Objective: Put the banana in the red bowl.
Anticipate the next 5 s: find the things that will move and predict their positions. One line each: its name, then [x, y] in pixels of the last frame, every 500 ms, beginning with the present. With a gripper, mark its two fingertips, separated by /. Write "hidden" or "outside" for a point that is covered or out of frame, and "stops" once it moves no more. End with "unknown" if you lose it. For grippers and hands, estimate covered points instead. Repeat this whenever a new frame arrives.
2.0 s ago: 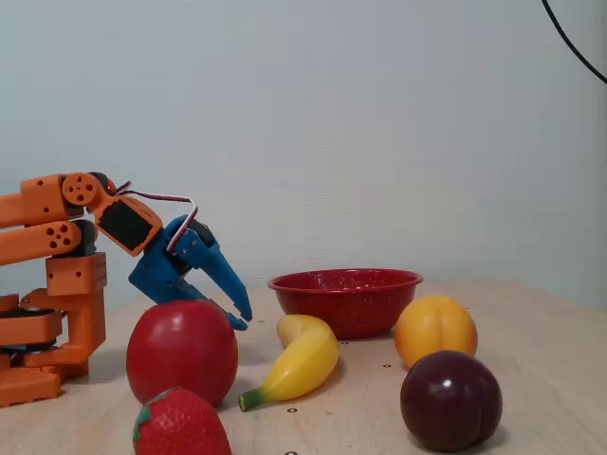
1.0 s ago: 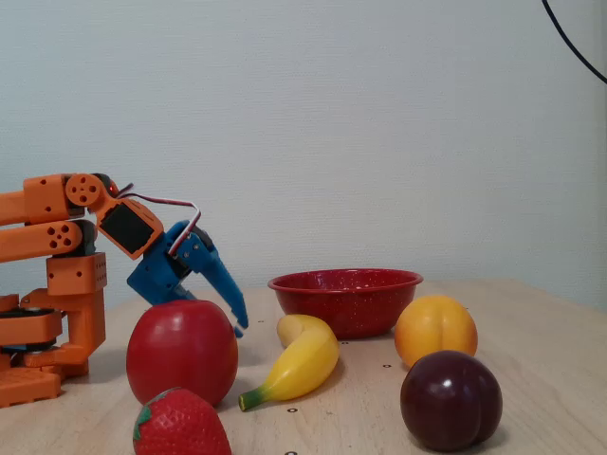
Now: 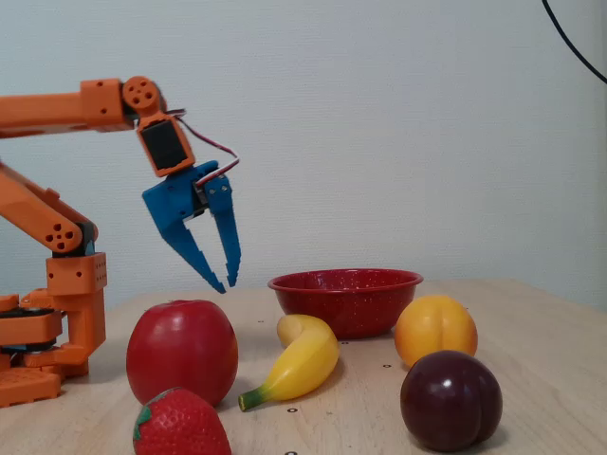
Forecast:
yellow banana: [303, 361] [303, 361] [303, 361] [303, 361] [303, 361] [306, 361] [311, 361] [315, 361] [316, 361] [316, 360] [310, 342]
blue gripper: [224, 292]/[232, 285] [231, 298]/[307, 264] [240, 316]/[348, 263] [258, 334]/[367, 283] [276, 351]/[385, 303] [286, 359]/[394, 316] [292, 361]/[396, 323] [298, 363]/[398, 331] [299, 364]/[382, 342] [300, 366]/[363, 354] [295, 348]/[350, 342]

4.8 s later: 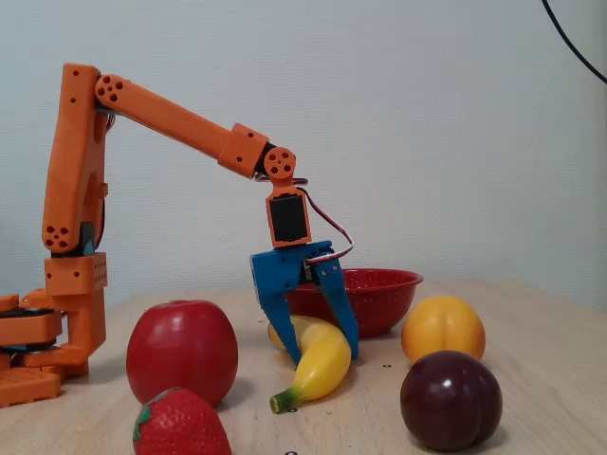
yellow banana: [316, 360] [301, 314] [293, 261] [313, 194] [310, 202] [299, 252] [341, 271] [347, 274] [340, 274] [334, 275] [331, 275]
blue gripper: [301, 367]/[355, 358] [287, 319]/[344, 318] [278, 267]/[337, 268] [301, 209]/[351, 194] [310, 220]/[345, 194] [298, 272]/[332, 250] [294, 287]/[340, 256] [295, 274]/[332, 248] [296, 257]/[318, 240] [298, 240]/[304, 232] [267, 292]/[274, 283]

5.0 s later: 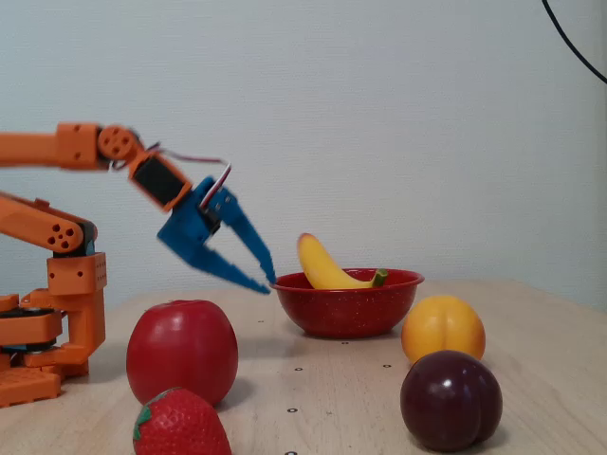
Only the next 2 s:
blue gripper: [267, 292]/[274, 283] [265, 307]/[268, 297] [257, 315]/[261, 305] [250, 323]/[255, 313] [246, 328]/[250, 318]

